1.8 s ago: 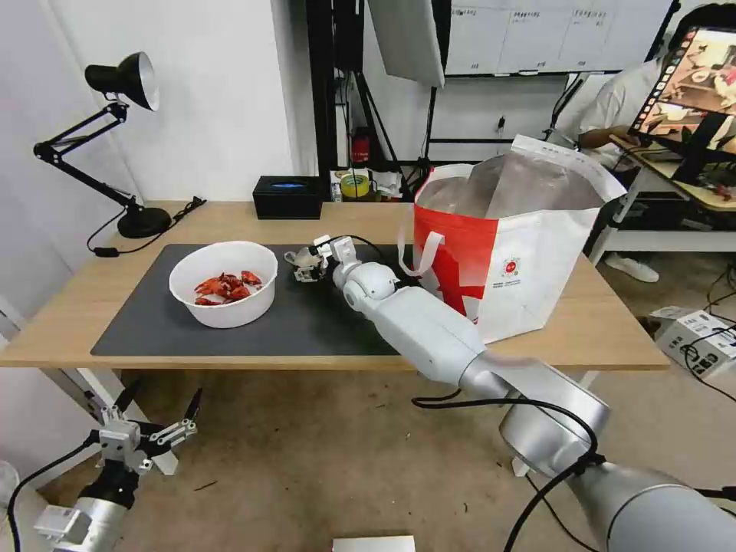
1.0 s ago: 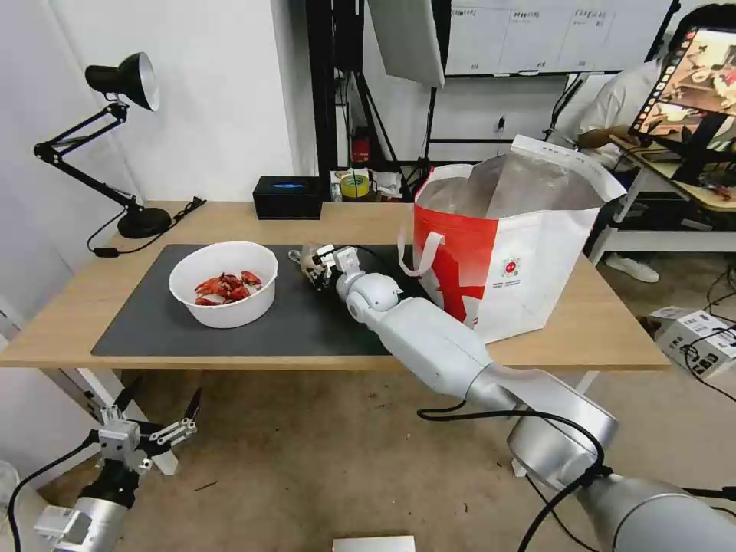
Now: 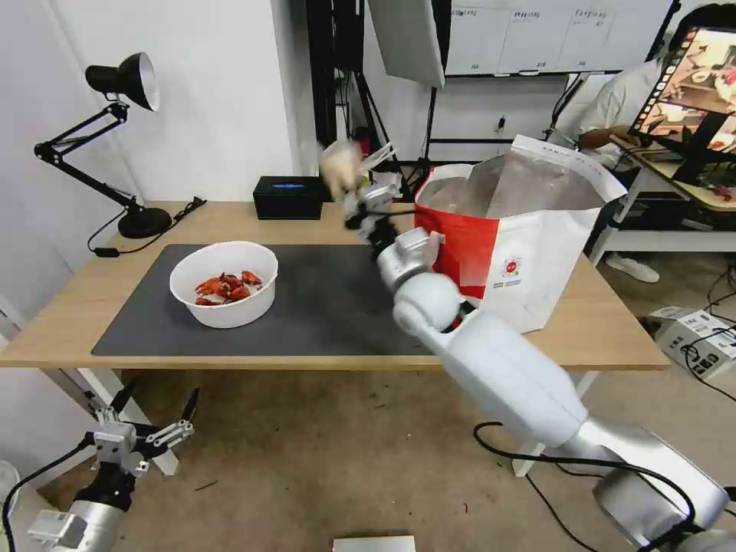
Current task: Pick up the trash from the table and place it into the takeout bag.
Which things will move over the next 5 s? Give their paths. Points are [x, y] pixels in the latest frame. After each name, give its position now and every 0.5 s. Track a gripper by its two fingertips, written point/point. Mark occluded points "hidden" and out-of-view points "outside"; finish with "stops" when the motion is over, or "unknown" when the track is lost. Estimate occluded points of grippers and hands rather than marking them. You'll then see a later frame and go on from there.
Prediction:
crumpled clear plastic wrapper: [342, 166] [405, 154] [469, 143] hidden hidden hidden hidden hidden hidden hidden hidden
robot's left gripper: [138, 380]/[198, 390] [154, 380]/[211, 391] [156, 382]/[213, 393] [157, 382]/[215, 393] [155, 382]/[212, 393] [154, 380]/[212, 391] [145, 377]/[204, 388] [131, 383]/[193, 391] [133, 387]/[194, 395] stops
robot's right gripper: [347, 170]/[344, 171] [467, 138]/[464, 139] [478, 150]/[476, 150] [500, 151]/[467, 152] [513, 153]/[454, 155] [498, 156]/[440, 160] [440, 217]/[391, 239] [439, 282]/[393, 306] [460, 332]/[414, 352] [476, 339]/[428, 355] [478, 345]/[429, 361]

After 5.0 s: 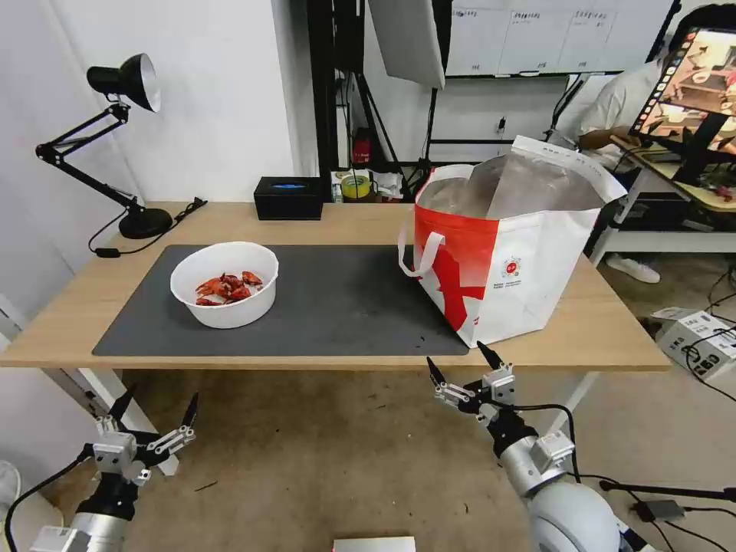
white bowl with crayfish shells: [224, 284] [224, 284] [224, 284] [224, 284] [224, 284] [224, 284] [224, 284] [224, 284] [224, 284] [234, 280] [269, 241]
robot's left gripper: [136, 387]/[197, 395] [114, 363]/[178, 368] [98, 285]/[160, 281] [139, 283]/[190, 277] [145, 287]/[190, 276] [156, 291]/[197, 272] [160, 300]/[203, 281] [166, 300]/[206, 282] [181, 300]/[200, 293] [192, 296]/[192, 296] [217, 233]/[217, 233]

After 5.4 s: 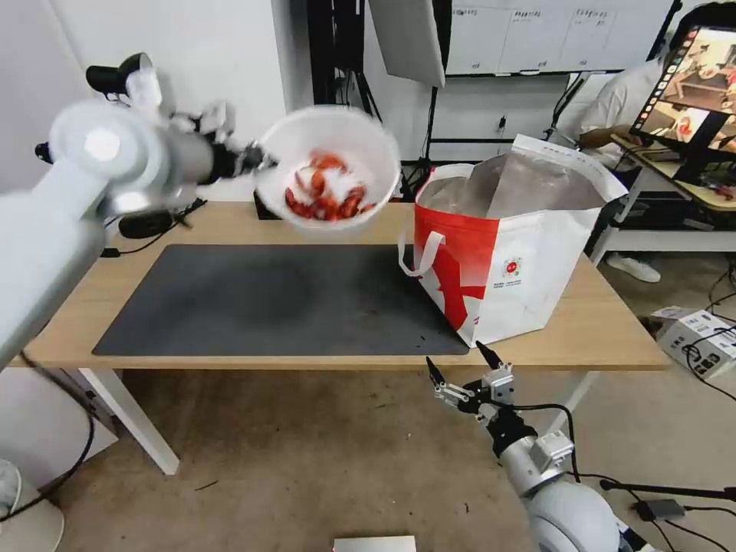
white bowl with crayfish shells: [327, 169] [398, 146] [465, 131] [473, 144] [470, 161] [474, 199] hidden hidden hidden hidden hidden
robot's left gripper: [272, 168]/[273, 168] [348, 134]/[348, 134] [414, 114]/[414, 114] [420, 128]/[420, 128] [423, 134]/[423, 134] [440, 175]/[445, 177] [414, 180]/[448, 186] [357, 142]/[409, 140] [283, 176]/[328, 181] [221, 231]/[266, 237] [197, 281]/[243, 289]

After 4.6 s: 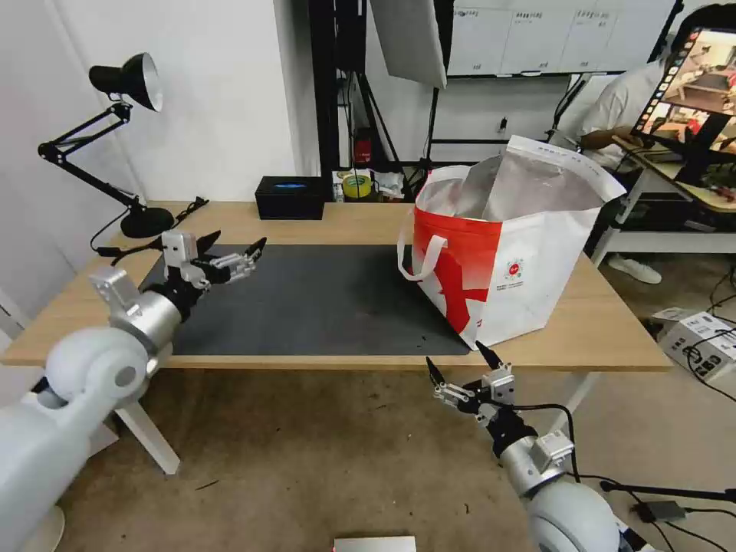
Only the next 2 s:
robot's left gripper: [223, 237]/[268, 242] [190, 289]/[237, 296] [168, 319]/[217, 326] [162, 342]/[211, 347] [153, 357]/[202, 361]

